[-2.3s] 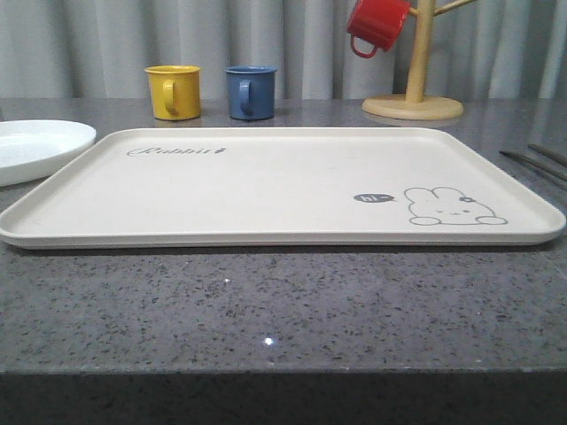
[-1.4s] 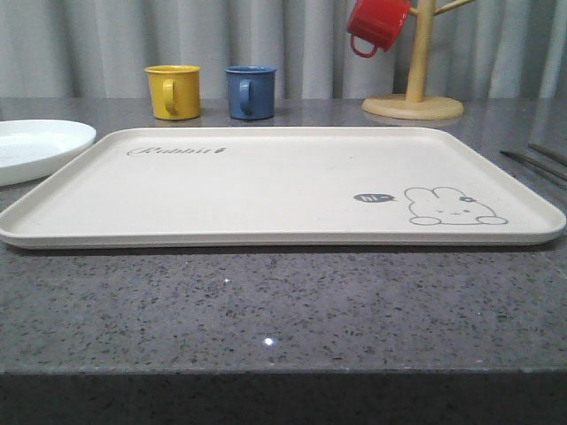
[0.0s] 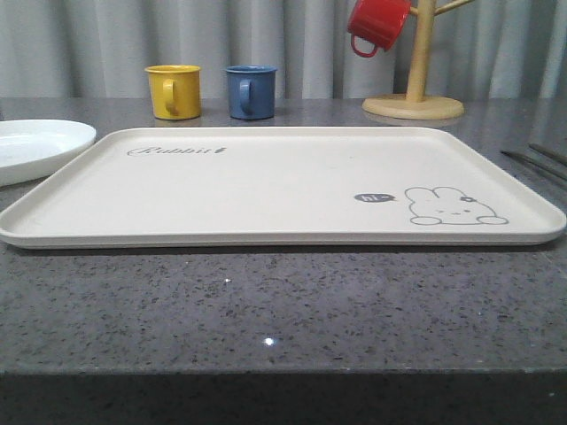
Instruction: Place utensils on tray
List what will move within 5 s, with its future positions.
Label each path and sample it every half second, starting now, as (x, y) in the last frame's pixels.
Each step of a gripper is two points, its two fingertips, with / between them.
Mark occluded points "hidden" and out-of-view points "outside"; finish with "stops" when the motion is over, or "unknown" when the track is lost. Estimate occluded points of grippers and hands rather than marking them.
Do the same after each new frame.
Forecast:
white round plate: (4, 152) (4, 152) (4, 152) (4, 152) (7, 150) (45, 104) (90, 94) (134, 135) (179, 175) (186, 182) (186, 182)
robot's left gripper: outside outside outside outside outside outside (50, 66)/(51, 66) (112, 139)/(113, 139) (95, 126)/(118, 121) outside outside

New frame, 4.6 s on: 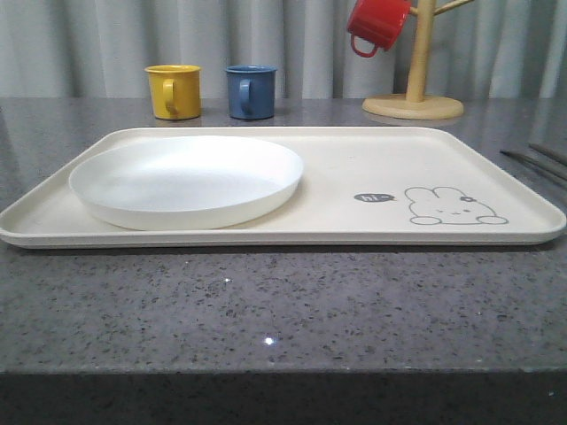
metal fork: (555, 174) (555, 174) (555, 174) (554, 174) (550, 173) (517, 146) (428, 140) (365, 184) stops
robot's right gripper: outside outside outside outside (561, 183)/outside (565, 160)/outside (407, 130)/(414, 130) (365, 171)/(377, 174) (426, 90)/(459, 90) outside outside

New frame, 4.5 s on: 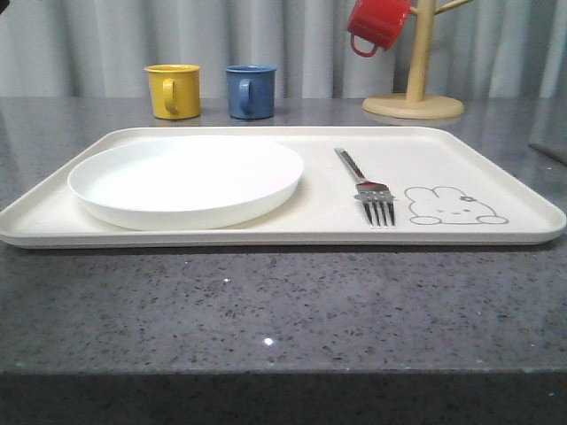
pair of metal chopsticks: (565, 162) (561, 157) (557, 153) (549, 147) (425, 150) (405, 183) stops
robot's right gripper: outside outside outside outside (427, 153)/(443, 157) (416, 174)/(447, 182) outside outside outside outside outside

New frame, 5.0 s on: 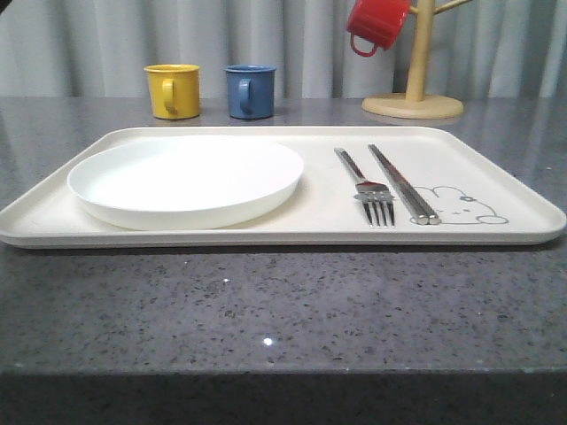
robot's right gripper: outside (505, 130)/(512, 132) (462, 166)/(471, 168) (461, 139)/(493, 145) outside/(559, 0) outside outside outside stops

